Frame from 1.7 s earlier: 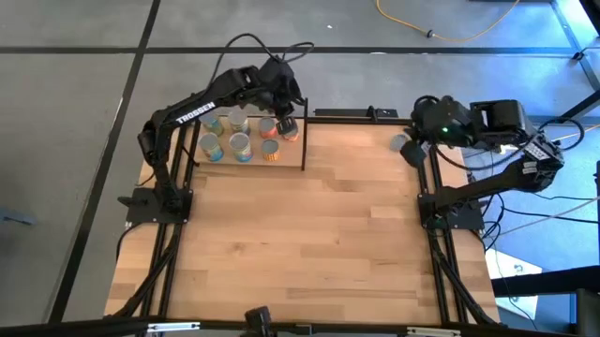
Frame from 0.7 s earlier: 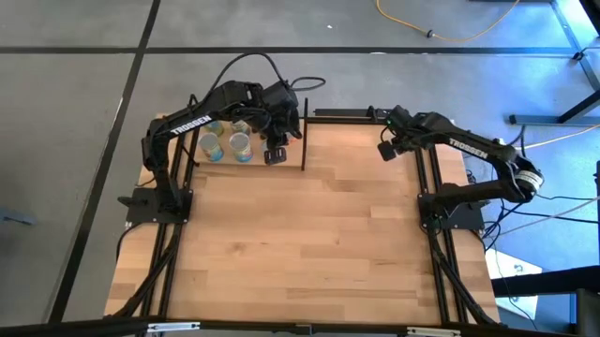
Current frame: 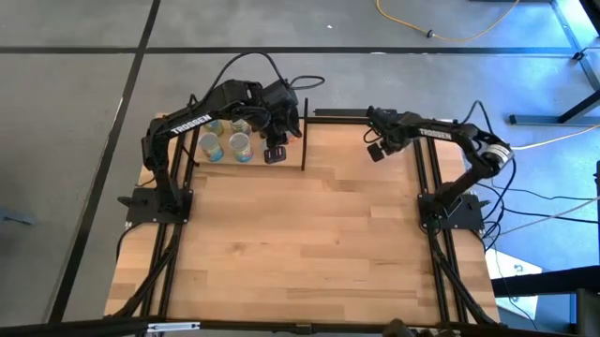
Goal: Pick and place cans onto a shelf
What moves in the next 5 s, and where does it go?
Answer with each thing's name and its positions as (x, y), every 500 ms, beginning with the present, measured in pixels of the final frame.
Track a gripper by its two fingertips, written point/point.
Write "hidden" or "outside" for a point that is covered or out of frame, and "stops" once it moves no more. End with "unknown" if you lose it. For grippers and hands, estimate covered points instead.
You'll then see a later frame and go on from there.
robot's left gripper: (287, 141)/(287, 144) (287, 141)/(287, 144) (287, 141)/(287, 144) (287, 141)/(287, 144) (287, 141)/(287, 144) (287, 141)/(287, 144) (287, 141)/(287, 144) (288, 143)/(288, 145) (287, 144)/(286, 146) (284, 157)/(283, 159) (296, 189)/(294, 191)
robot's right gripper: (392, 148)/(396, 146) (394, 146)/(397, 144) (394, 148)/(398, 146) (393, 148)/(393, 147) (377, 161)/(377, 160) (350, 181)/(350, 181) (337, 206)/(337, 206) (335, 228)/(335, 228) (327, 228)/(325, 225) (329, 224)/(327, 219) (374, 198)/(372, 193)

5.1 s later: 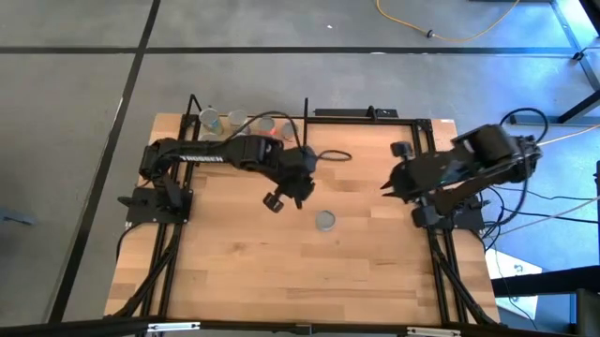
robot's left gripper: (304, 189)/(303, 191) (309, 199)/(309, 201) (321, 207)/(319, 210) (321, 226)/(318, 229) (320, 227)/(317, 229) (322, 225)/(320, 227) (322, 228)/(320, 230) (325, 228)/(323, 230) (327, 227)/(325, 230) stops
robot's right gripper: (382, 195)/(381, 190) (395, 188)/(393, 182) stops

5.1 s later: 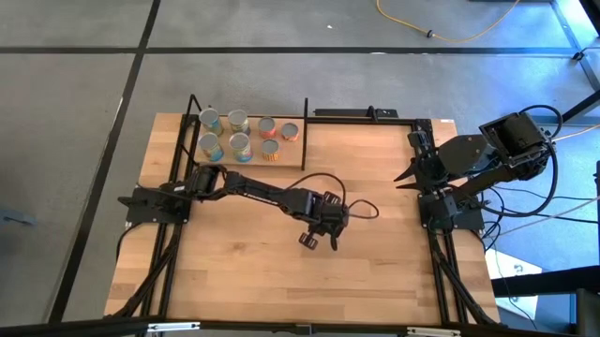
robot's left gripper: (329, 223)/(327, 226) (329, 221)/(328, 224) (331, 216)/(329, 219) (330, 217)/(328, 220) (329, 216)/(328, 219) (329, 218)/(328, 220) (326, 218)/(325, 219) (314, 220)/(314, 221) (300, 196)/(300, 196) (292, 166)/(293, 167) (292, 155)/(292, 155)

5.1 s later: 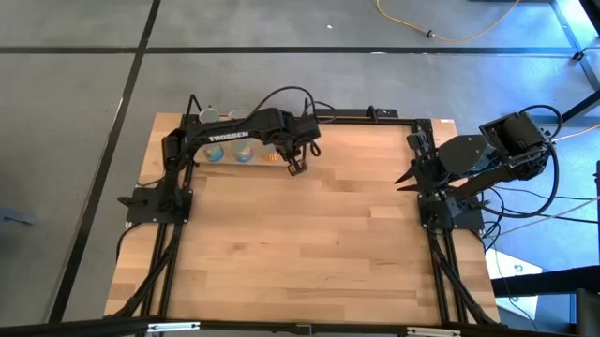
robot's left gripper: (292, 154)/(292, 154) (296, 149)/(296, 149) (291, 159)/(291, 160) (293, 161)/(293, 162) (290, 156)/(290, 158) (290, 158)/(291, 160) (290, 157)/(291, 159) (288, 158)/(289, 160) (295, 151)/(295, 151) (287, 138)/(287, 138) (247, 123)/(247, 123)
robot's right gripper: (397, 190)/(395, 184) (397, 190)/(395, 184) (397, 190)/(395, 184) (397, 190)/(395, 184) (397, 190)/(394, 184) (397, 190)/(394, 184) (397, 190)/(395, 184) (397, 190)/(395, 185) (397, 189)/(395, 183) (409, 175)/(409, 174) (435, 161)/(435, 161)

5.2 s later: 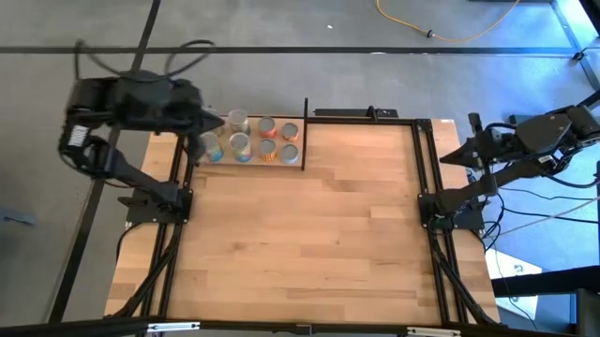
robot's left gripper: (226, 122)/(226, 122) (207, 134)/(207, 134) (199, 148)/(199, 148) (194, 151)/(194, 151) (212, 163)/(212, 163) (224, 176)/(224, 176) (224, 185)/(224, 185) (236, 192)/(236, 192) stops
robot's right gripper: (438, 162)/(438, 161) (426, 170)/(426, 170) (419, 176)/(419, 176) (414, 180)/(414, 180) (409, 179)/(409, 179) (391, 193)/(391, 193) (382, 207)/(382, 206) (380, 208)/(380, 208) (380, 213)/(380, 212) stops

